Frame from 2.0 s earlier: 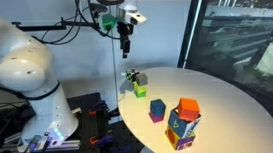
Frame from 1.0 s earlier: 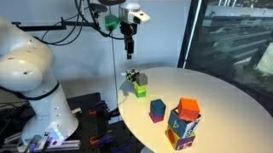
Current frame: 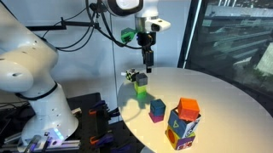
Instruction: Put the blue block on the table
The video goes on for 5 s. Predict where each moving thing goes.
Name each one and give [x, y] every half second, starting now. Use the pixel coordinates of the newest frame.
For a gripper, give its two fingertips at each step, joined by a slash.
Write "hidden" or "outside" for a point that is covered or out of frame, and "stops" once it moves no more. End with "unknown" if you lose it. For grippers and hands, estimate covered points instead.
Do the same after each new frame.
gripper: [148, 73]/[145, 65] [156, 84]/[151, 74] [164, 91]/[156, 81] [166, 92]/[157, 82] [164, 96]/[156, 85] [159, 105]/[153, 93] [160, 109]/[153, 98] [162, 112]/[154, 101] [160, 113]/[156, 106] [162, 111]/[157, 104] [162, 107]/[158, 101]

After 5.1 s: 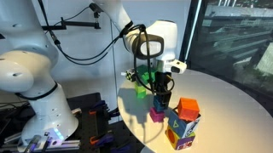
dark blue block: [160, 103] [161, 97] [161, 94] [159, 95] [157, 97] [157, 99] stops
gripper: [162, 107]/[158, 100] [162, 100]/[158, 94] [163, 97]/[159, 92] [162, 97]/[158, 92] [159, 99]/[155, 94] [159, 100]/[156, 96] [161, 101]/[155, 93] [163, 94]/[157, 86] [160, 89]/[154, 82] [155, 83]/[150, 76] [146, 76]/[141, 69]

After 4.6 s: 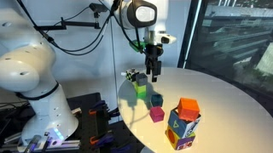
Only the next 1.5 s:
gripper: [153, 82]/[148, 75] [144, 75]/[139, 68] [140, 70]/[134, 62] [137, 69]/[131, 61]

